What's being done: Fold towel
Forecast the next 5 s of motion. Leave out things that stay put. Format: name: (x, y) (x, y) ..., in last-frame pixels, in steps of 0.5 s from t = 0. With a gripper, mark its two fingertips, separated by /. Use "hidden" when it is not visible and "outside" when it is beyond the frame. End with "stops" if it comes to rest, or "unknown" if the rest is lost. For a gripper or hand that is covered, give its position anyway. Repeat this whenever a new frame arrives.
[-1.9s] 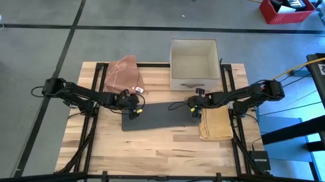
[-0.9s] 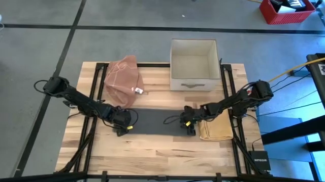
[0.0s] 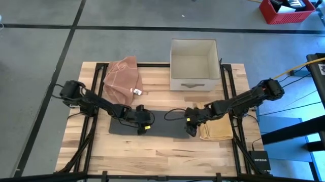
dark gray towel: (150, 123) (151, 124) (151, 125) (152, 125) (153, 124) (152, 123) (150, 123) (154, 121) (159, 119) (160, 119) (164, 120)
robot's left gripper: (150, 120)/(151, 124) (151, 123)/(151, 127) (151, 123)/(151, 128) (152, 123)/(152, 127) (162, 119)/(162, 124) (167, 120)/(167, 124) (160, 117)/(160, 121) (156, 123)/(156, 127) (164, 118)/(165, 122) (145, 121)/(146, 126) (153, 124)/(154, 128)
robot's right gripper: (184, 128)/(186, 124) (187, 127)/(193, 123) (184, 127)/(190, 125) (181, 125)/(184, 123) (185, 121)/(185, 120) (174, 112)/(175, 112) (169, 113)/(169, 112) (170, 113)/(170, 113) (166, 114)/(166, 114) (166, 114)/(166, 114) (162, 113)/(162, 113)

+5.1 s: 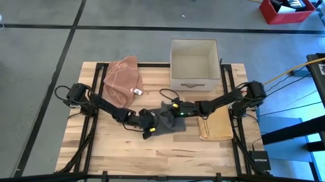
dark gray towel: (165, 120) (165, 121) (163, 121) (162, 121) (162, 121) (162, 121) (162, 121) (162, 121) (162, 121) (162, 121) (156, 121)
robot's left gripper: (153, 123)/(154, 128) (153, 124)/(153, 128) (149, 122)/(150, 126) (146, 113)/(146, 118) (161, 108)/(163, 112) (155, 126)/(155, 130) (146, 122)/(147, 126) (145, 122)/(148, 125) (146, 122)/(150, 125) (148, 123)/(152, 125) (151, 121)/(151, 121)
robot's right gripper: (161, 114)/(161, 114) (161, 119)/(161, 119) (158, 122)/(160, 119) (156, 120)/(158, 117) (171, 122)/(172, 115) (174, 123)/(175, 117) (172, 124)/(173, 118) stops

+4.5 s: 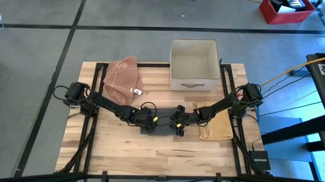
dark gray towel: (162, 121) (156, 121) (149, 121) (139, 121) (133, 121) (133, 121) (135, 120) (148, 125) (163, 124) (171, 126) (177, 128)
robot's left gripper: (149, 123)/(152, 125) (151, 121)/(151, 121) (139, 117)/(139, 117) (125, 112)/(125, 112) (118, 110)/(118, 110) (119, 106)/(120, 109) (126, 118)/(126, 122) (147, 124)/(147, 127) (149, 120)/(149, 123) (155, 120)/(155, 123) (157, 122)/(157, 125)
robot's right gripper: (170, 125)/(170, 119) (170, 125)/(171, 118) (170, 125)/(171, 118) (170, 125)/(171, 118) (170, 125)/(171, 118) (170, 125)/(171, 118) (161, 125)/(161, 118) (159, 126)/(159, 119) (175, 127)/(175, 121) (173, 127)/(173, 120) (184, 128)/(182, 121)

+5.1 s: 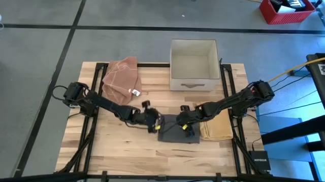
dark gray towel: (179, 129) (180, 136) (181, 138) (180, 134) (180, 129) (180, 126) (182, 123) (183, 120) stops
pink checked towel: (121, 83) (121, 83) (121, 83) (121, 83) (121, 83) (121, 83) (121, 83) (121, 83) (126, 92) (132, 103) (134, 109)
robot's left gripper: (158, 114)/(159, 118) (162, 119)/(162, 122) (160, 135)/(160, 138) (153, 133)/(153, 136) (157, 132)/(157, 135) (160, 134)/(161, 137) (141, 107)/(142, 109) (118, 107)/(122, 112) (118, 110)/(120, 112) (132, 122)/(132, 122) (124, 146)/(124, 146)
robot's right gripper: (180, 128)/(179, 121) (184, 139)/(184, 132) (178, 127)/(176, 120) (173, 133)/(172, 126) (188, 135)/(187, 128) (194, 115)/(192, 109) (178, 121)/(178, 114) (172, 126)/(173, 120) (172, 126)/(173, 120) (165, 122)/(166, 115) (159, 129)/(158, 121)

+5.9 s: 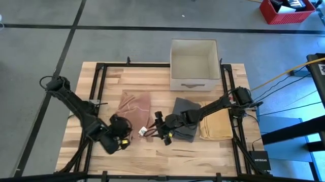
pink checked towel: (135, 115) (137, 113) (141, 112) (146, 113) (149, 114) (149, 114) (149, 114) (149, 114) (150, 115) (147, 114) (145, 105)
robot's left gripper: (132, 129)/(132, 129) (151, 130)/(151, 130) (154, 127)/(154, 128) (143, 119)/(143, 124) (121, 113)/(122, 116) (120, 112)/(121, 115) (119, 109)/(120, 113) (122, 107)/(123, 110) (126, 108)/(126, 109) (121, 114)/(121, 114) (108, 101)/(108, 101)
robot's right gripper: (151, 136)/(149, 129) (147, 133)/(146, 125) (150, 124)/(150, 124) (168, 117)/(168, 116) (173, 118)/(173, 118) (171, 119)/(172, 119) (171, 120)/(171, 119) (171, 120)/(171, 119) (171, 119)/(171, 119) (170, 109)/(171, 109) (175, 98)/(175, 98)

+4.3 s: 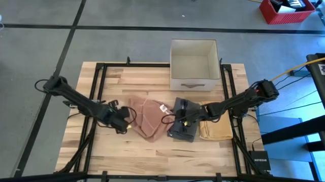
pink checked towel: (150, 117) (144, 109) (146, 101) (148, 101) (152, 111) (157, 120) (159, 119) (160, 119) (162, 118) stops
robot's left gripper: (125, 116)/(125, 116) (113, 104)/(113, 104) (107, 106)/(108, 106) (107, 82)/(107, 82) (119, 105)/(119, 105) (122, 116)/(122, 117) (123, 111)/(123, 111) (126, 112)/(126, 112) (130, 109)/(130, 110) (132, 110)/(132, 110) (132, 116)/(132, 116)
robot's right gripper: (170, 117)/(170, 116) (172, 101)/(172, 101) (174, 94)/(174, 94) (176, 82)/(176, 82) (179, 111)/(179, 111) (180, 131)/(180, 130) (189, 115)/(189, 114) (193, 130)/(193, 123) (184, 146)/(183, 139) (179, 148)/(179, 141) (179, 143)/(179, 140)

